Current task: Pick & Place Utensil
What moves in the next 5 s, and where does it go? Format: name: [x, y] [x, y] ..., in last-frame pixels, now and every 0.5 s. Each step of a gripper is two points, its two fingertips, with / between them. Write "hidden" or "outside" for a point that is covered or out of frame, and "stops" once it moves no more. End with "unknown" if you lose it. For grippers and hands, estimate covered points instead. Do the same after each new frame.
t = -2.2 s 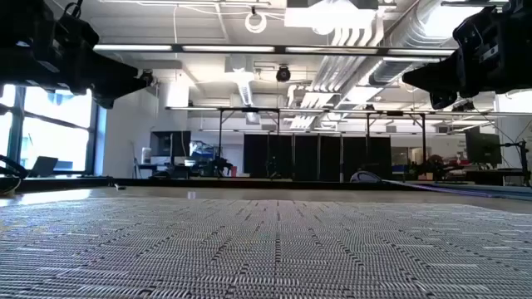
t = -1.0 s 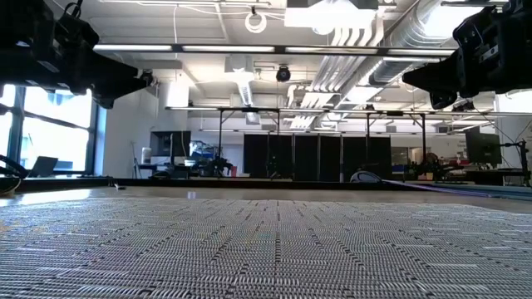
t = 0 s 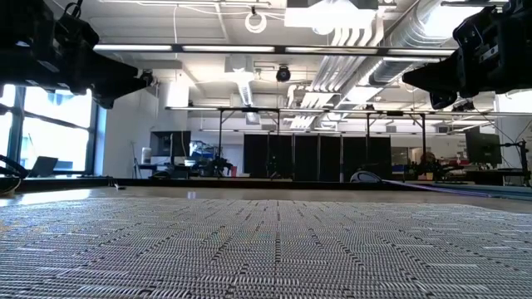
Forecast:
robot's left gripper: [145, 86]/[138, 75] [146, 84]/[140, 70] [131, 44]/[112, 19] [111, 24]/outside outside outside outside outside outside outside outside

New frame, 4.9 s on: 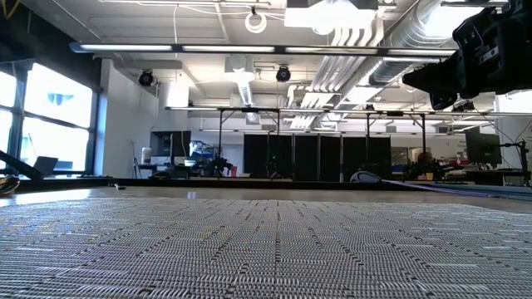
white bowl: hidden [76, 46] [181, 94] [286, 142] [275, 139] [257, 140] [261, 144] [269, 149] stops
robot's left gripper: outside [148, 89]/[148, 89] [264, 138]/[264, 138] [268, 151]/[268, 151] [265, 151]/[265, 150] [260, 150]/[260, 149] [268, 150]/[268, 149] [270, 151]/[270, 145] [276, 120]/[276, 111] [275, 52]/[275, 41] [252, 28]/[251, 15]

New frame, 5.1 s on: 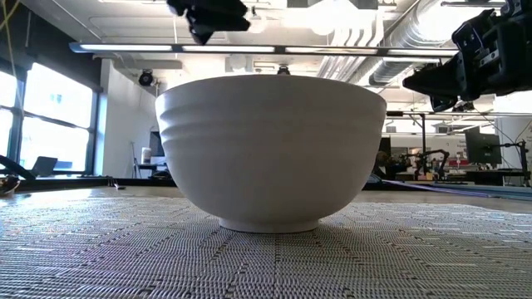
robot's left gripper: [245, 26]/[243, 13] [204, 37]/[202, 28] [203, 29]/[202, 22] [208, 8]/outside [208, 6]/outside [208, 6]/outside [208, 5]/outside [208, 7]/outside [208, 9]/[207, 1] stops
robot's right gripper: [404, 84]/[404, 84] [402, 82]/[402, 82] [399, 60]/[399, 60] [385, 52]/[385, 52] [378, 77]/[378, 77] [469, 85]/[469, 89] outside outside outside outside outside

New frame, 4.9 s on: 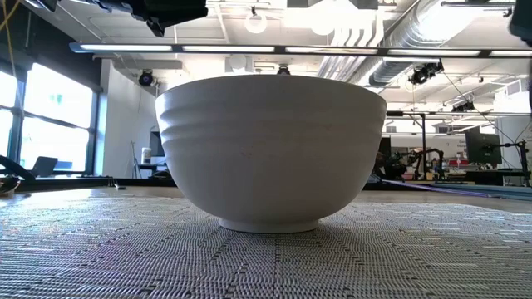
amber faceted cup: hidden hidden hidden hidden hidden [525, 115] [466, 137] [446, 154] [442, 153] stops
robot's left gripper: [207, 11]/[206, 3] [207, 11]/[206, 4] [207, 12]/[206, 4] [207, 11]/[206, 3] [207, 12]/[206, 4] [207, 14]/[206, 6] [206, 20]/[204, 13] [204, 23]/[202, 17] stops
robot's right gripper: outside outside outside outside outside [524, 115]/outside [418, 145]/[491, 156] [405, 155]/[476, 170] [399, 158]/[466, 175] [407, 152]/[480, 169] [400, 146]/[473, 163]

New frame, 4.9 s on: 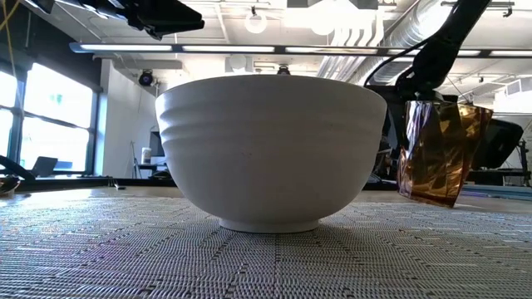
white bowl: [271, 149] [271, 149] [271, 149] [271, 149] [271, 149] [271, 149] [273, 150] [282, 152] stops
amber faceted cup: [440, 151] [441, 151] [455, 145] [446, 149] [437, 153] [432, 154] [427, 154] [426, 154] [427, 155] [418, 155] [417, 156]
robot's right gripper: [400, 145]/[473, 163] [402, 145]/[472, 160] [412, 142]/[493, 154] [406, 148]/[488, 167] [392, 163]/[466, 182] [385, 174]/[453, 196] [383, 174]/[446, 201] [385, 177]/[445, 203] [385, 176]/[433, 198] [384, 181]/[418, 198] [393, 176]/[415, 187]

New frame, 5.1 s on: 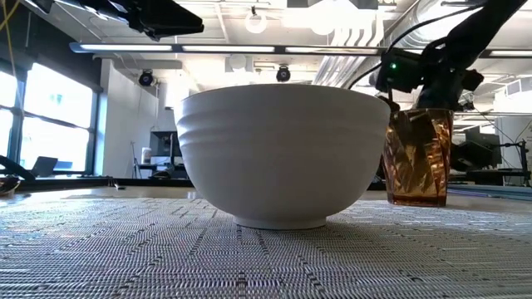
white bowl: [282, 153] [276, 152] [268, 150] [263, 149] [263, 149] [263, 149] [263, 149] [263, 149] [262, 149] [268, 149] [295, 150]
amber faceted cup: [417, 156] [413, 155] [416, 155] [420, 154] [426, 154] [426, 154] [424, 154] [414, 154] [407, 154] [410, 154] [431, 150]
grey woven placemat: [274, 245] [270, 246] [264, 247] [261, 248] [261, 248] [261, 248] [261, 248] [261, 248] [261, 248] [264, 248] [284, 248]
robot's left gripper: [203, 27]/[202, 22] [204, 24]/[203, 19] [204, 24]/[203, 19] [204, 24]/[203, 19] [204, 24]/[203, 19] [204, 26]/[203, 21] [206, 17]/[205, 10] stops
robot's right gripper: [392, 173]/[412, 184] [390, 186]/[410, 196] [394, 189]/[415, 198] [422, 193]/[447, 200] [421, 169]/[443, 177] [451, 131]/[466, 142] [515, 159]/[511, 164] [459, 176]/[454, 175] [472, 184]/[465, 184] [492, 217]/[484, 215] [530, 210]/[516, 210]

